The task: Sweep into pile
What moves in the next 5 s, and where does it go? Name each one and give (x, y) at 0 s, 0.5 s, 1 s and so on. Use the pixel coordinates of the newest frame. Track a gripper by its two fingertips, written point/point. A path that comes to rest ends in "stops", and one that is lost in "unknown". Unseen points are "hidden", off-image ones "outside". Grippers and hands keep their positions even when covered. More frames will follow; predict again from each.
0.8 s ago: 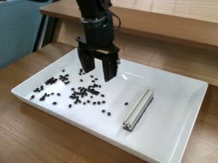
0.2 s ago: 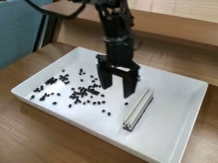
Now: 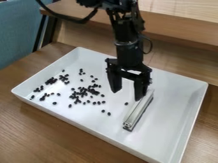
silver aluminium bar: (139, 109) (139, 109) (139, 109) (137, 109) (128, 113) (119, 108) (110, 104) (92, 94) (80, 89) (71, 85) (65, 83)
small black beans: (73, 90) (73, 90) (73, 90) (73, 90) (73, 90) (73, 89) (72, 89) (66, 87) (61, 85) (56, 84) (52, 84)
black robot gripper: (117, 91)/(140, 100) (121, 101)/(143, 110) (125, 109)/(147, 118) (130, 110)/(142, 116) (123, 115)/(133, 121) (114, 110)/(123, 116) (105, 104)/(114, 110) (87, 95)/(96, 100) (75, 90)/(84, 96) (67, 87)/(76, 92) (62, 84)/(71, 89)

